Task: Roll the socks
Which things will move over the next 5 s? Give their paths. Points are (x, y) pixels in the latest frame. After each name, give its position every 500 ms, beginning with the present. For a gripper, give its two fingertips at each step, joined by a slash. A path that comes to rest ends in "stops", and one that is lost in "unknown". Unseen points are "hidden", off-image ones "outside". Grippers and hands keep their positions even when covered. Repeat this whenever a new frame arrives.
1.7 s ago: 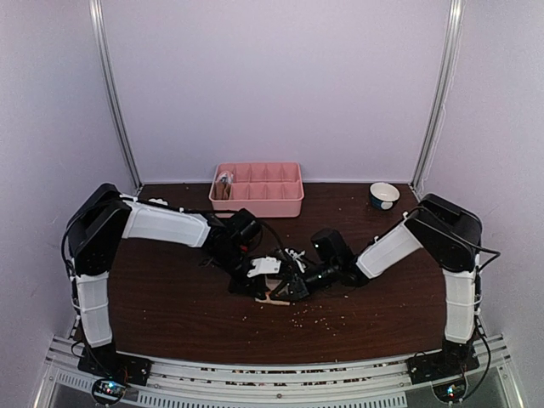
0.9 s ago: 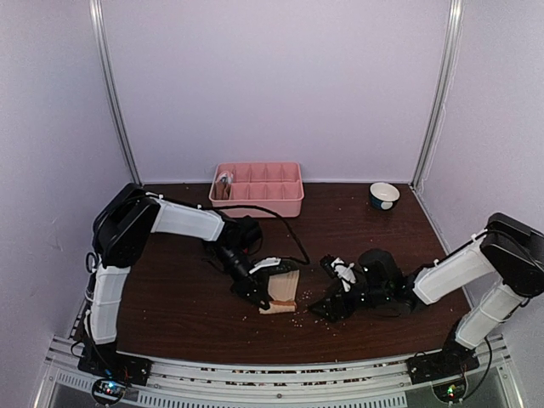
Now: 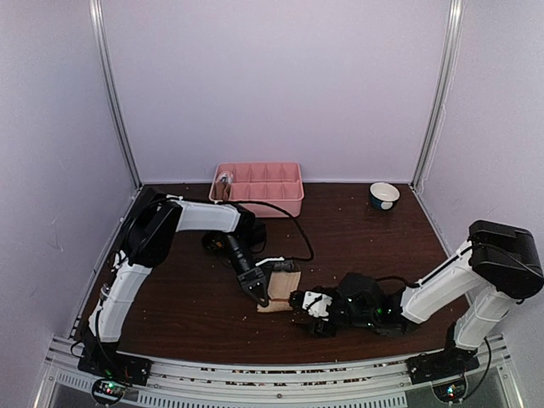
left gripper: (264, 308)/(269, 304) (263, 307)/(268, 304) (258, 302)/(263, 299) (251, 293)/(256, 290) (255, 299)/(260, 294) (260, 301)/(267, 295) (268, 299)/(273, 295) (270, 304)/(274, 299) (267, 307)/(272, 302) (270, 312)/(275, 308) (271, 314)/(276, 309)
right gripper: (292, 314)/(297, 325) (281, 309)/(286, 320) (273, 304)/(277, 313) (271, 298)/(273, 304) (274, 296)/(276, 302) (275, 295)/(279, 301) (278, 295)/(281, 301) (293, 296)/(297, 302) (296, 286)/(301, 292) (289, 288)/(294, 295) (289, 288)/(294, 294)

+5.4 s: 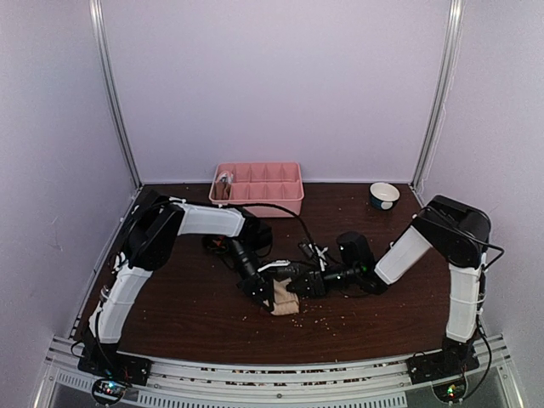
beige sock with olive and maroon patches: (286, 294) (283, 300) (282, 301) (282, 302) (282, 301) (282, 301) (283, 295) (280, 291) (278, 291) (274, 292) (272, 292)
left gripper: (269, 312)/(275, 308) (263, 318)/(268, 315) (262, 320)/(267, 316) (262, 319)/(267, 317) (261, 319)/(266, 317) (261, 319)/(266, 316) (257, 312)/(263, 310) (245, 287)/(251, 284) (273, 282)/(279, 279) (272, 287)/(281, 283) (266, 284)/(275, 280)
right gripper: (286, 286)/(291, 292) (303, 285)/(310, 292) (318, 297)/(326, 307) (313, 310)/(320, 321) (295, 315)/(303, 326) (278, 321)/(285, 331) (276, 315)/(282, 323) (274, 306)/(275, 312) stops

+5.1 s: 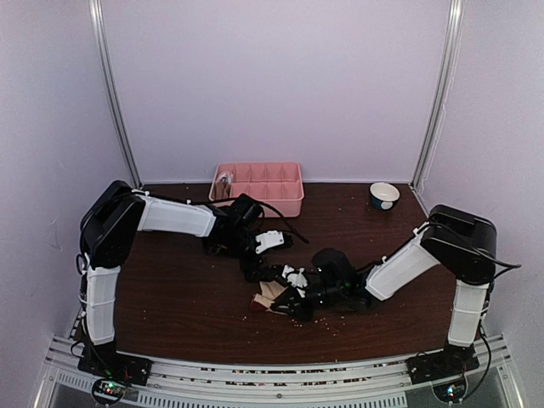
beige sock with olive and maroon patches: (272, 292) (271, 282) (271, 281) (271, 281) (271, 281) (277, 280) (278, 281) (278, 282) (279, 283) (279, 288) (278, 297)
left gripper: (265, 284)/(275, 280) (247, 260)/(255, 257) (238, 247)/(247, 243) (240, 287)/(246, 285) (236, 234)/(244, 230) (231, 211)/(237, 207) (212, 235)/(220, 231) (251, 300)/(257, 297) (261, 299)/(267, 296) (267, 302)/(273, 298) (264, 312)/(270, 309)
right gripper: (269, 305)/(272, 310) (269, 294)/(272, 298) (270, 293)/(273, 298) (270, 293)/(273, 298) (270, 293)/(273, 298) (276, 293)/(278, 298) (277, 293)/(280, 298) (277, 293)/(280, 298) (277, 293)/(280, 298) (282, 290)/(285, 296) (295, 282)/(301, 292)

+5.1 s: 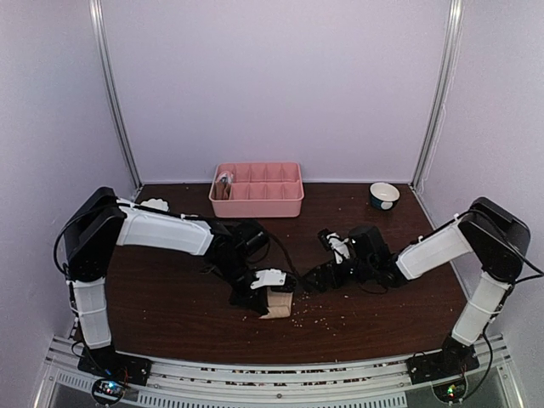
beige sock with olive and maroon patches: (277, 299) (280, 304) (279, 303) (278, 303) (275, 303) (271, 299) (267, 296) (269, 296) (272, 295) stops
left gripper: (263, 315)/(269, 312) (269, 321)/(275, 317) (269, 320)/(275, 316) (268, 320)/(274, 316) (265, 319)/(271, 315) (247, 315)/(253, 312) (246, 308)/(251, 304) (254, 311)/(259, 307) (260, 312)/(265, 308) (263, 309)/(269, 306) (261, 305)/(266, 302)
right gripper: (298, 280)/(306, 291) (322, 280)/(332, 297) (306, 333)/(320, 343) (276, 328)/(284, 338) (273, 318)/(280, 327) (269, 313)/(271, 319) (265, 309)/(268, 314) (264, 306)/(267, 311) (269, 304)/(272, 309) (286, 302)/(292, 309) (301, 303)/(306, 314)

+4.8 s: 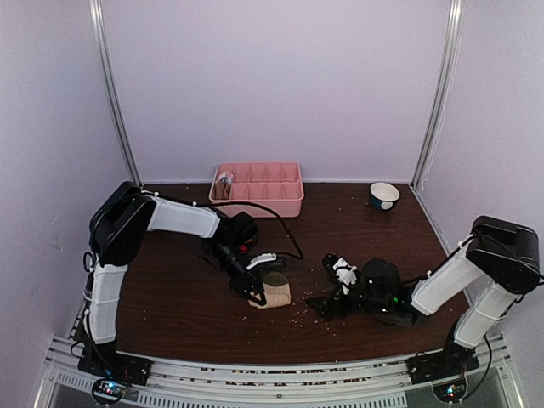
beige sock with olive and maroon patches: (272, 292) (271, 291) (269, 291) (266, 289) (266, 288) (268, 287) (270, 287) (272, 288) (273, 295) (271, 304) (269, 306)
left gripper: (261, 306)/(266, 303) (262, 304)/(267, 301) (260, 304)/(265, 301) (254, 304)/(260, 301) (250, 303)/(256, 300) (250, 302)/(255, 298) (256, 300)/(261, 297) (261, 299)/(266, 296) (262, 304)/(267, 301) (261, 312)/(266, 308) (262, 312)/(267, 309)
right gripper: (305, 300)/(313, 310) (292, 310)/(292, 321) (271, 310)/(277, 320) (266, 302)/(270, 310) (265, 297)/(268, 303) (266, 294)/(269, 299) (267, 293)/(270, 298) (277, 298)/(281, 304) (303, 287)/(315, 302) (317, 262)/(330, 285) (305, 292)/(317, 307)

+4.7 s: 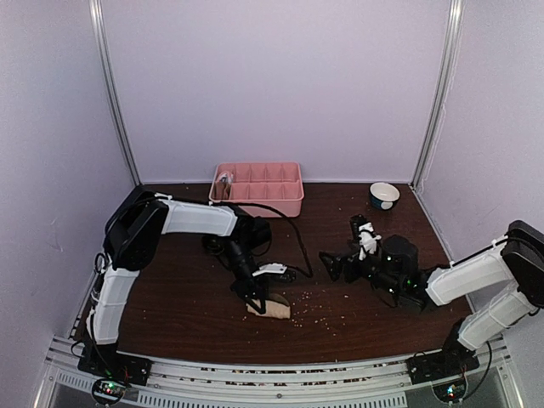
beige sock with olive and maroon patches: (269, 307) (269, 305) (268, 305) (266, 304) (262, 300) (259, 297) (260, 295) (265, 288) (269, 285) (274, 285) (273, 282)
left gripper: (261, 314)/(266, 311) (262, 311)/(267, 309) (260, 310)/(265, 308) (258, 310)/(264, 307) (253, 298)/(259, 294) (248, 284)/(255, 280) (235, 261)/(242, 257) (215, 233)/(223, 229) (249, 302)/(255, 298) (264, 289)/(272, 284) (259, 290)/(266, 286)
right gripper: (320, 253)/(332, 279) (298, 311)/(309, 321) (283, 310)/(291, 319) (270, 307)/(276, 316) (262, 302)/(267, 309) (256, 299)/(258, 304) (258, 296)/(260, 301) (263, 286)/(267, 292) (267, 279)/(272, 286) (273, 280)/(276, 287) (274, 272)/(277, 280)

